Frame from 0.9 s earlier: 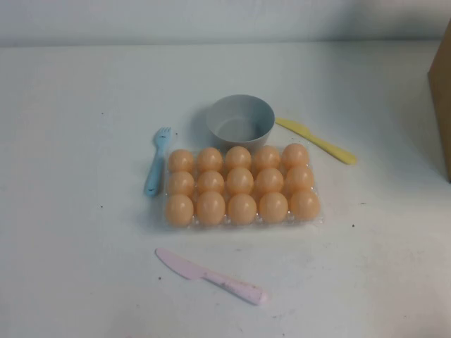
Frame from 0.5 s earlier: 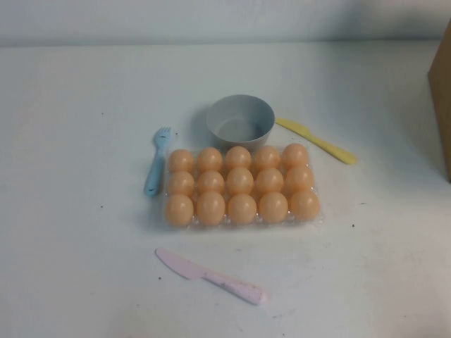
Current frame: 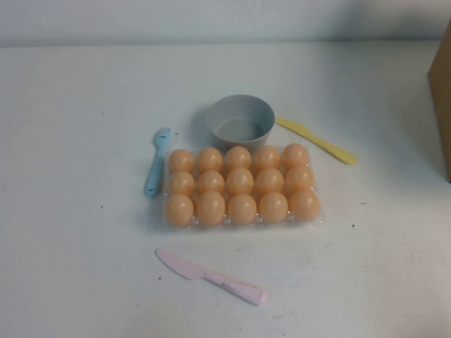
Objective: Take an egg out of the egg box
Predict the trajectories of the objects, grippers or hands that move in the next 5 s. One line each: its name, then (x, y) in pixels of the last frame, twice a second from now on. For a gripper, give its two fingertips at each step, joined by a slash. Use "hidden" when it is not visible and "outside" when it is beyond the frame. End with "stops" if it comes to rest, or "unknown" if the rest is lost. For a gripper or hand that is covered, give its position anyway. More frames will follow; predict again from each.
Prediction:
robot's left gripper: outside outside (17, 291)/(17, 291) (27, 280)/(27, 280) (91, 189)/(91, 189) (181, 151)/(186, 158) (199, 151)/(215, 185) (235, 178)/(240, 214) (240, 190)/(245, 222) (243, 193)/(248, 223) (244, 197)/(247, 216)

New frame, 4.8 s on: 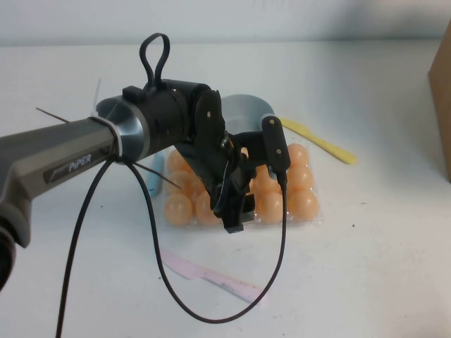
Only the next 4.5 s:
robot's left gripper: (244, 196)/(247, 217) (247, 184)/(251, 203) (248, 77)/(262, 94) (222, 106)/(238, 116) (220, 91)/(239, 104) (205, 113)/(205, 113) (128, 166)/(128, 166) (80, 192)/(80, 193) outside outside

